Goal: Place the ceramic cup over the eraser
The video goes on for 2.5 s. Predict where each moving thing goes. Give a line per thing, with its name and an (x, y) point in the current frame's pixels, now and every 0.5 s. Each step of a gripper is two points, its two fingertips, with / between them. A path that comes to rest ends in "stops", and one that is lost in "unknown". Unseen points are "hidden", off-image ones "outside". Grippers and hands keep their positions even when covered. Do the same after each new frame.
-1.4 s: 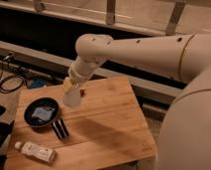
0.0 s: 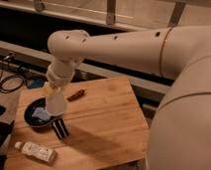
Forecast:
white ceramic cup: (56, 104) (55, 109) (54, 114) (55, 117) (56, 118) (57, 119)
robot's right gripper: (54, 95)/(55, 94) (55, 98)/(56, 97) (53, 105)/(54, 104) (53, 109)/(54, 108) (54, 113)/(60, 107) (48, 118)/(65, 103)

